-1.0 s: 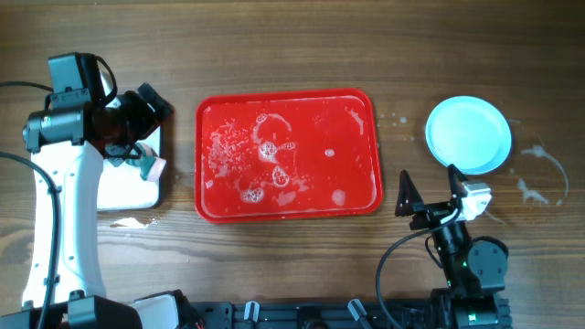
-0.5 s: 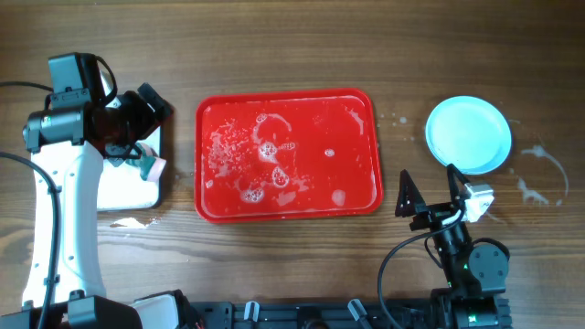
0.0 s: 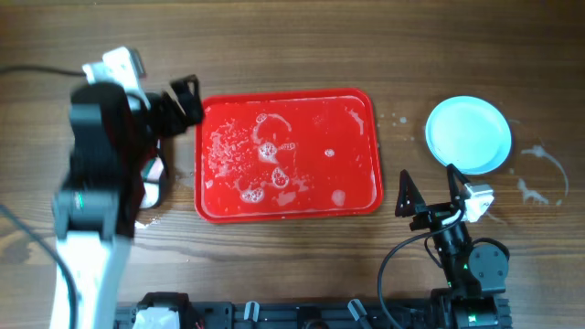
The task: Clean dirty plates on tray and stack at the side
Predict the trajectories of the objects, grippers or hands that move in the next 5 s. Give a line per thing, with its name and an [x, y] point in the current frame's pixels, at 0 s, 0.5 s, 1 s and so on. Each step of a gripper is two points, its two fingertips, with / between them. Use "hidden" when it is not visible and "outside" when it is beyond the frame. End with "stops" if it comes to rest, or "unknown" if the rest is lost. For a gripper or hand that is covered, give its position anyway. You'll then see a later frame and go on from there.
robot's left gripper: [143, 93]/[193, 82] [157, 161]/[204, 162] [165, 181]/[211, 183] [161, 178]/[210, 184] [161, 178]/[210, 184] [159, 175]/[209, 181] [148, 165]/[202, 171] [160, 173]/[210, 180] stops

